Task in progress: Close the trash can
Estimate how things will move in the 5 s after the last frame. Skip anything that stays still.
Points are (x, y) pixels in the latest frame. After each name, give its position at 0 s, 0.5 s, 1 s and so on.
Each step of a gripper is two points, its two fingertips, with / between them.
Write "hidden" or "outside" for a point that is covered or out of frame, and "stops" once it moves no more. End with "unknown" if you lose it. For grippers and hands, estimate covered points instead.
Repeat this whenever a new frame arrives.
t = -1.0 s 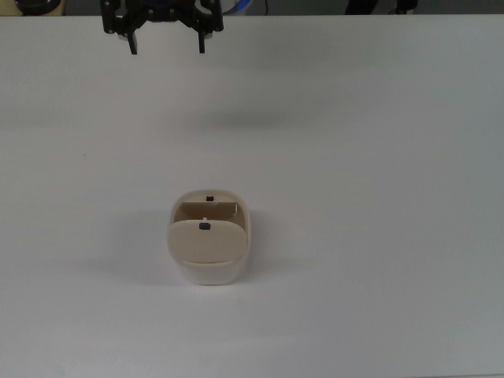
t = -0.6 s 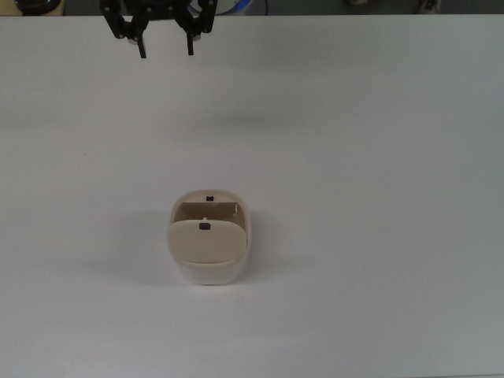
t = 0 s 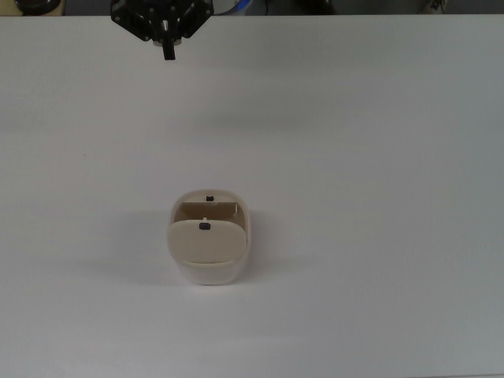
beige trash can lid: (207, 241) (207, 241) (207, 241) (207, 234) (208, 229) (209, 228) stops
gripper: (169, 57)/(171, 57) (166, 111)/(166, 111) (176, 222)/(177, 222) (206, 233)/(207, 233) (210, 216)/(210, 216) (213, 219)/(213, 219) (201, 199)/(202, 199) (191, 93)/(193, 93) (158, 54)/(185, 55) (141, 50)/(199, 52) (140, 49)/(201, 51)

